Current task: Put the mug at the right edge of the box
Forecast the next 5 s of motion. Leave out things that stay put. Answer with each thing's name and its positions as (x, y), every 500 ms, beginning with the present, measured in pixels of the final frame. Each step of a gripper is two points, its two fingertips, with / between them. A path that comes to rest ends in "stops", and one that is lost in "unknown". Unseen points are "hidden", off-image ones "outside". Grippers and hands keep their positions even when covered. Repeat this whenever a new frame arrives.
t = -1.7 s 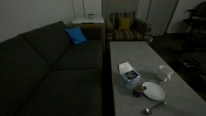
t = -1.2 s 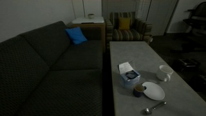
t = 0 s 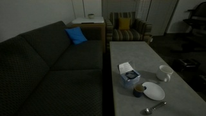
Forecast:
gripper: outside outside outside (192, 37)/outside (178, 39)/(196, 43) (152, 38)/(159, 46) (150, 43)/(156, 51) (142, 56)/(148, 63) (146, 72)/(153, 78) (145, 75)/(153, 81) (147, 87)/(154, 94)

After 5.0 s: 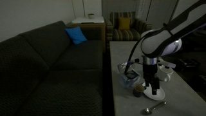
gripper: (147, 87)/(154, 94) (146, 88)/(153, 95) (143, 84)/(149, 91) (142, 79)/(145, 87) (137, 80)/(141, 89) (135, 82)/(141, 91) (132, 80)/(143, 88) (135, 82)/(148, 89) (133, 81)/(145, 88) (130, 80)/(142, 87) (136, 83)/(150, 88)

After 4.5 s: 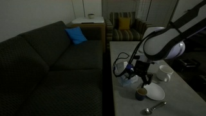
small dark blue mug: (141, 93) (141, 93) (141, 93) (141, 93) (141, 93) (141, 93) (142, 95) (142, 95) (142, 95) (142, 91) (139, 90)
gripper: (130, 80)/(142, 87) (137, 83)/(151, 88) (140, 84)/(155, 88) (141, 86)/(156, 90) (139, 87)/(153, 91) (138, 88)/(150, 92) (142, 91)/(147, 92) (143, 91)/(145, 91) (143, 90)/(145, 91) (145, 88)/(147, 89) (143, 88)/(144, 89)

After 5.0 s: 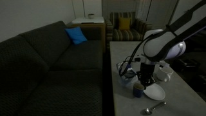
small dark blue mug: (139, 90) (136, 86) (137, 84) (139, 82) (140, 81) (142, 79) (144, 77) stops
gripper: (143, 88)/(144, 89) (141, 86)/(142, 87) (142, 85)/(143, 86) (145, 84)/(144, 85) (145, 84)/(145, 85) (148, 82)/(148, 83) (150, 79)/(149, 80) (150, 79)/(149, 80) (150, 79)/(150, 80) (150, 79)/(150, 80) (150, 78)/(149, 81)

